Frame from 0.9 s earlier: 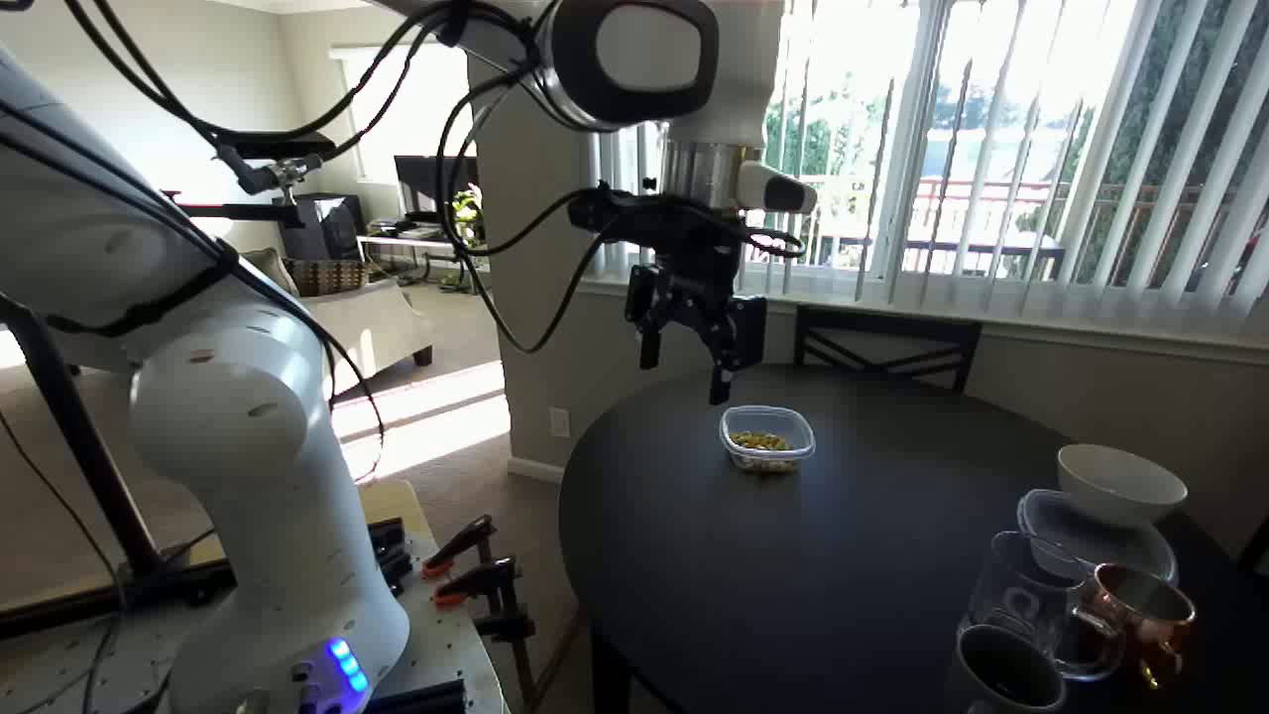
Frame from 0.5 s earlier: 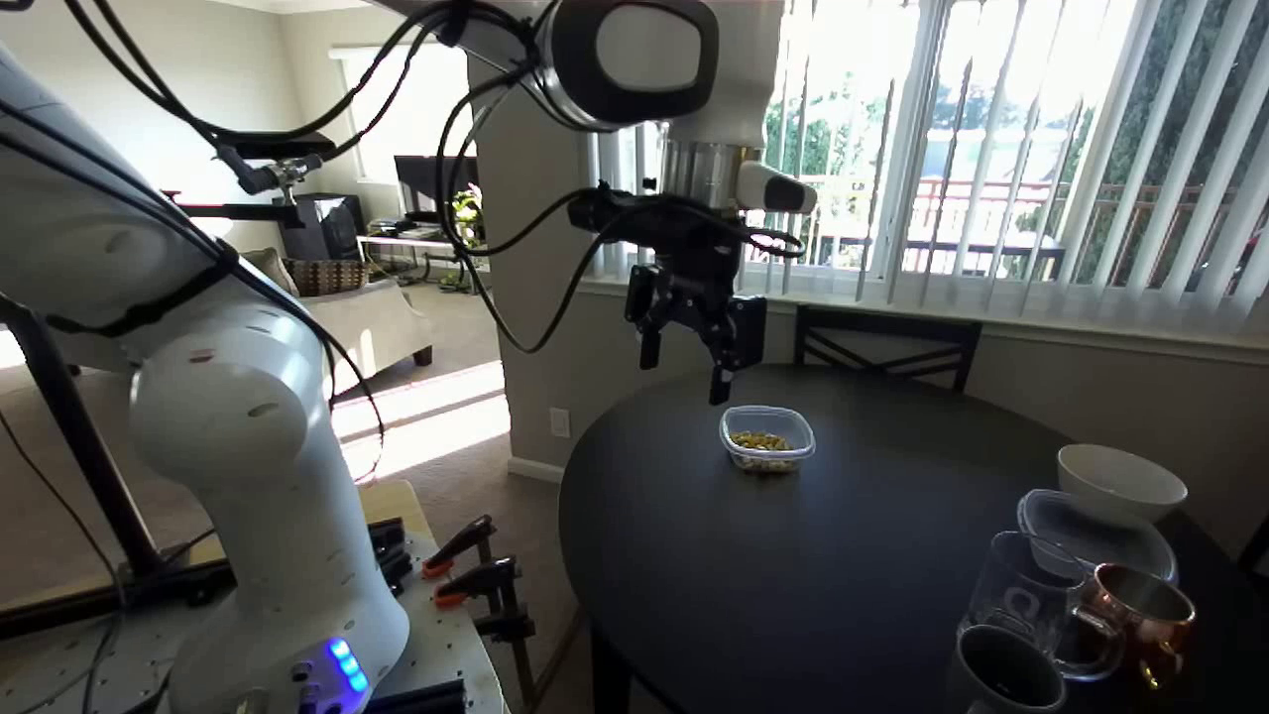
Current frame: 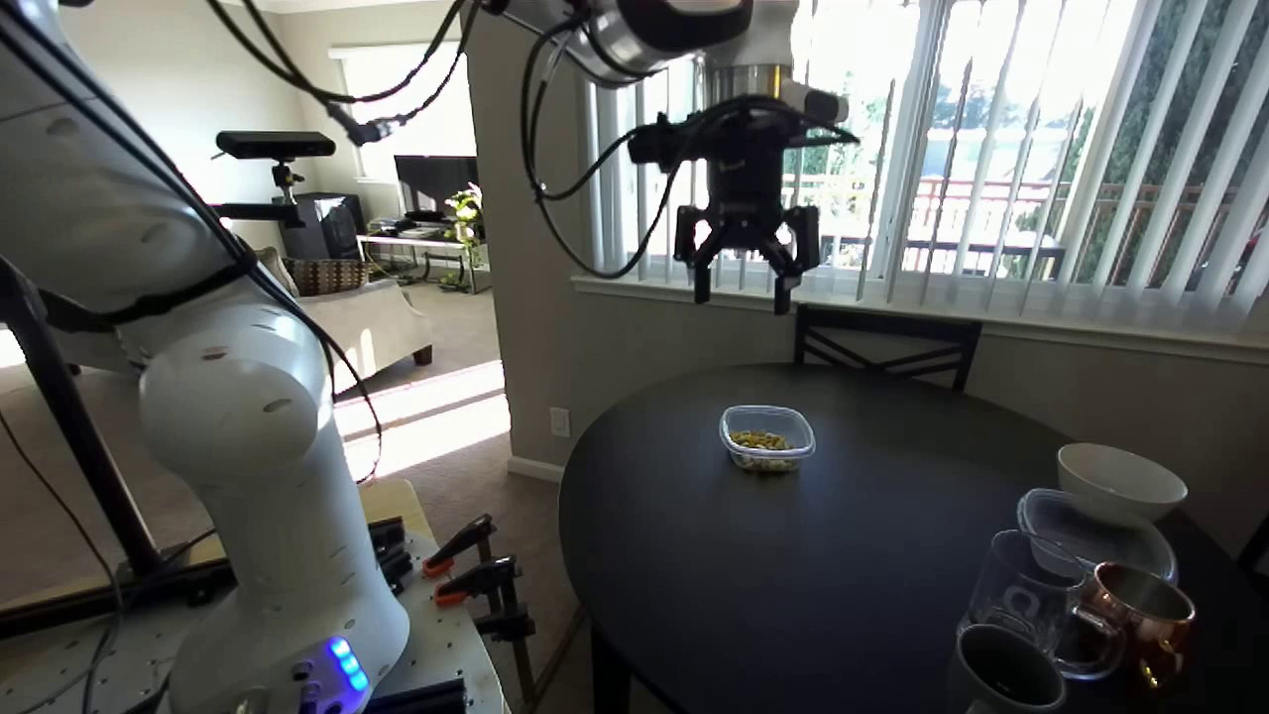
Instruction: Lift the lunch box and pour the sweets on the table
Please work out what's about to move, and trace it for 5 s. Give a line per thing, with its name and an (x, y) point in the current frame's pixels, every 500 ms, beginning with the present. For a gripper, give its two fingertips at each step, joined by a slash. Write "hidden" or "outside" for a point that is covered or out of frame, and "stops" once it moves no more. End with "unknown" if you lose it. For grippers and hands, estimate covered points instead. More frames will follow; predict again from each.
gripper: (776, 318)/(704, 307) (830, 271)/(760, 279) (851, 281)/(778, 293) (844, 278)/(774, 285) (757, 295)/(716, 287) (726, 356)/(703, 333) (739, 392)/(724, 373) (749, 399)/(733, 380) (756, 404)/(749, 383) (755, 430)/(759, 409) (764, 440)/(772, 422)

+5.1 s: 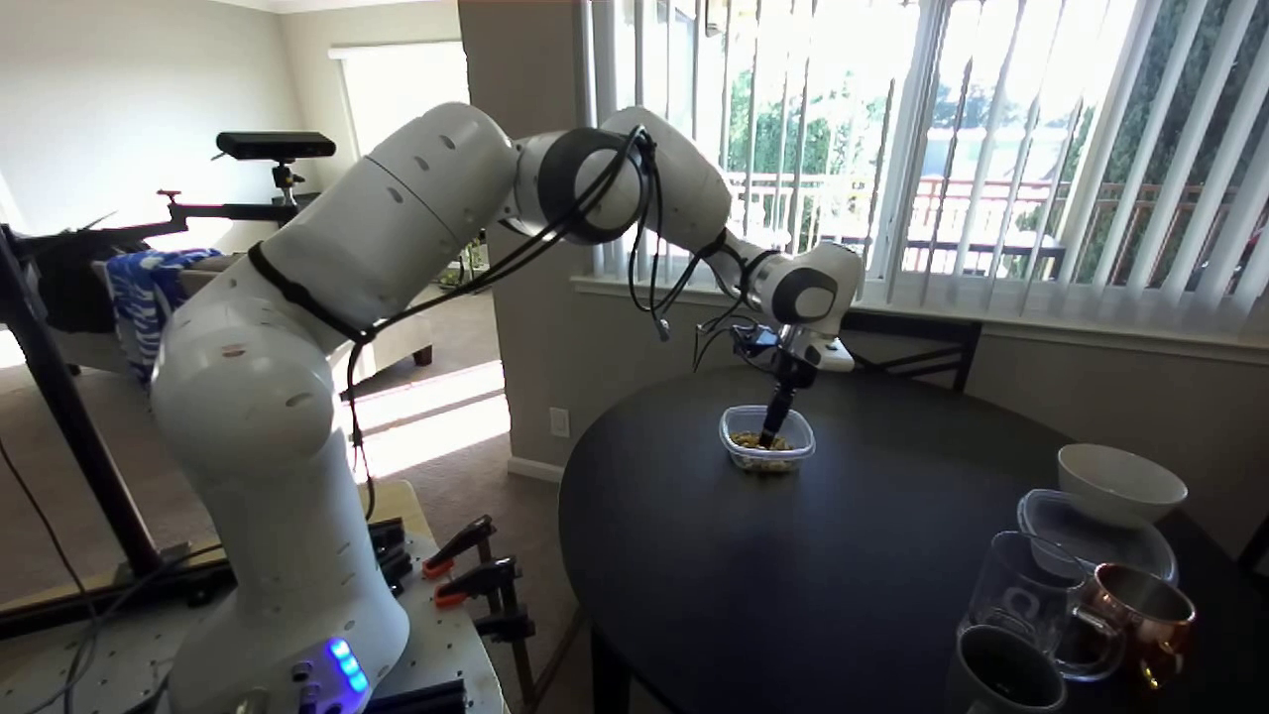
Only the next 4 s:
clear plastic lunch box: (765, 438) (765, 438) (765, 440) (790, 436) (813, 428) (808, 398) (799, 411) (800, 424) (801, 432)
gold-wrapped sweets: (761, 448) (761, 448) (761, 452) (786, 448) (809, 444) (812, 428) (801, 450) (784, 487) (773, 510)
gripper: (764, 446)/(772, 428) (762, 476)/(768, 462) (754, 471)/(756, 466) (771, 451)/(772, 450) (797, 431)/(798, 430) (787, 384)/(788, 385) (772, 386)/(773, 388) (761, 409)/(762, 411) (766, 403)/(768, 406)

